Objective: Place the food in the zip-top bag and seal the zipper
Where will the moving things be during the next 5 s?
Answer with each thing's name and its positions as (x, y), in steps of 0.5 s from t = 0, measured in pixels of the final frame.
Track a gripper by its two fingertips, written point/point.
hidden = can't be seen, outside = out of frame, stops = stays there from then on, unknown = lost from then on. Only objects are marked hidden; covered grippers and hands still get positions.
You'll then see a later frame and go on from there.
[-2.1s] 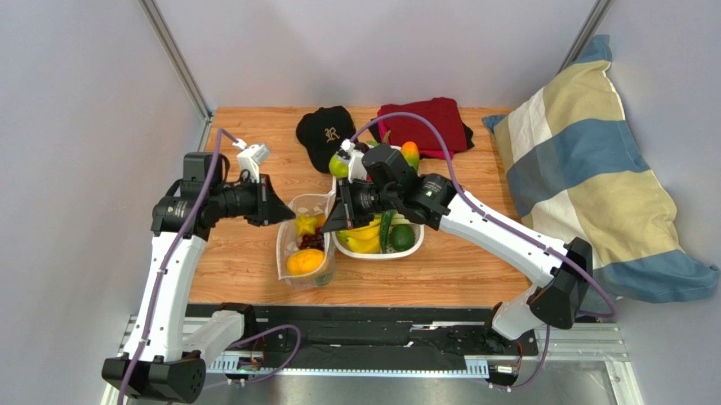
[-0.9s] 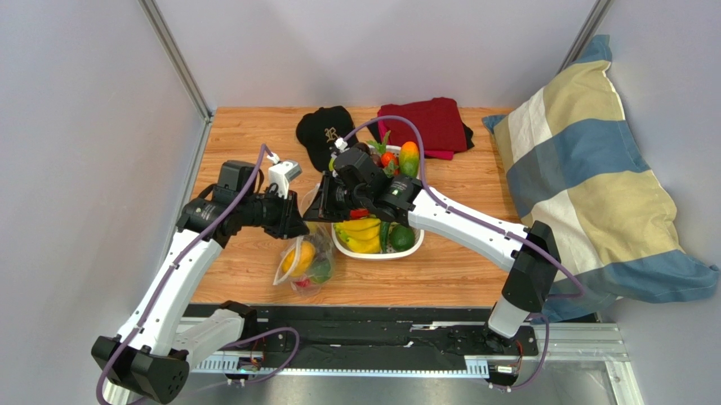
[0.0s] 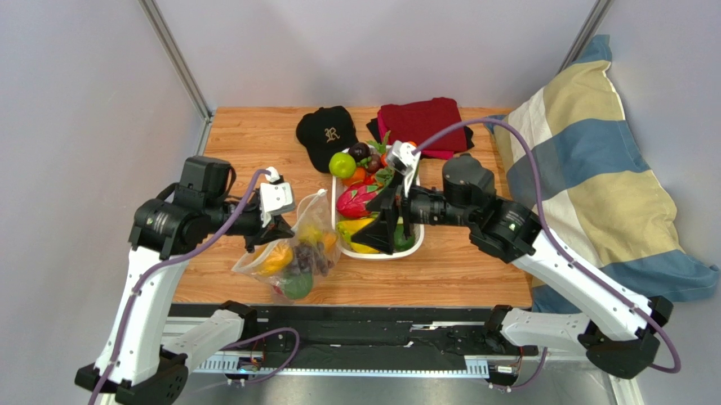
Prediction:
clear zip-top bag of fruit: (293, 250) (293, 241) (280, 258) (303, 272) (330, 290) (334, 297) (333, 297) (337, 292) (346, 291) (354, 285) (365, 282)
robot's left gripper: (295, 233)/(295, 233) (296, 219)/(296, 219) (272, 242)/(272, 242) (306, 245)/(306, 245) (321, 267)/(321, 267) (328, 275)/(328, 275) (328, 274)/(328, 274) (305, 242)/(308, 273) (295, 239)/(297, 267) (301, 255)/(296, 284) (310, 283)/(300, 310)
robot's right gripper: (351, 237)/(364, 208) (355, 254)/(364, 223) (360, 252)/(370, 219) (370, 264)/(379, 234) (366, 256)/(376, 227) (361, 270)/(362, 242) (354, 264)/(354, 257) (367, 249)/(367, 248) (377, 250)/(377, 250) (395, 245)/(396, 245) (409, 238)/(409, 238)

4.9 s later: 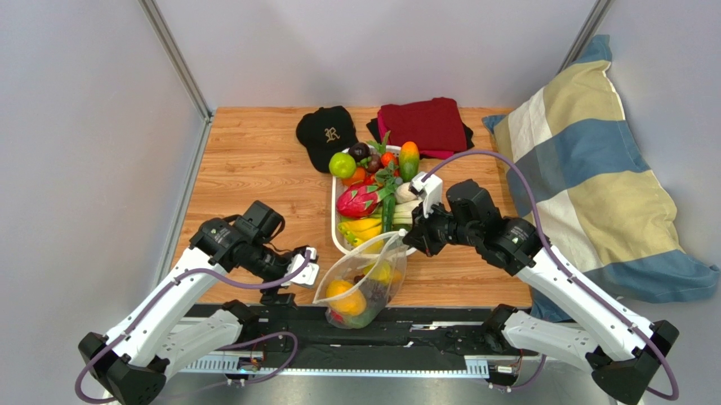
robot's left gripper: (309, 280)/(298, 309) (323, 274)/(316, 300) (331, 281)/(328, 300) (331, 291)/(331, 291) (346, 265)/(346, 265) (312, 263)/(312, 263) (325, 233)/(327, 256) (398, 233)/(398, 252) (412, 238)/(411, 255) (412, 252)/(412, 252) (387, 259)/(387, 259)
robot's right gripper: (404, 240)/(404, 239) (414, 239)/(414, 239) (415, 237)/(415, 237) (414, 238)/(414, 238) (404, 264)/(405, 264) (411, 253)/(411, 253) (406, 253)/(406, 253) (408, 256)/(408, 255) (409, 256)/(409, 256) (411, 256)/(412, 255) (422, 251)/(422, 251)

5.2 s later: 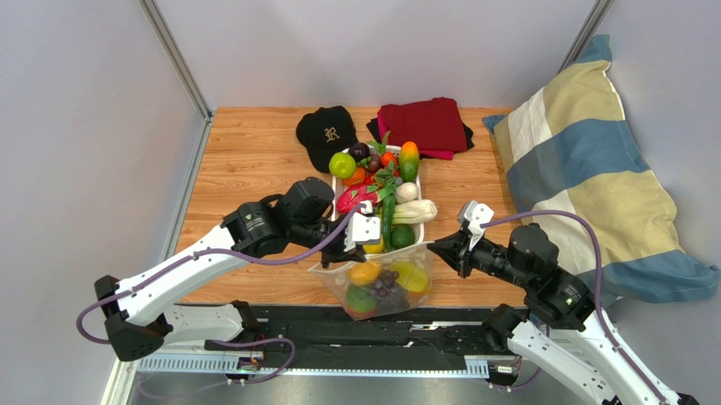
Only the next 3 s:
clear zip-top bag of fruit: (377, 281) (382, 272) (374, 271) (355, 268) (314, 257) (287, 233) (286, 225)
robot's left gripper: (365, 259)/(365, 259) (319, 261)/(319, 261) (311, 243)/(311, 243) (289, 229)/(289, 229) (247, 220)/(247, 220) (229, 182)/(239, 195) (228, 156)/(257, 171)
robot's right gripper: (428, 244)/(428, 244) (439, 240)/(439, 240) (438, 237)/(438, 237) (437, 239)/(438, 238) (438, 239)/(440, 237) (439, 242)/(450, 231) (459, 228)/(496, 210)

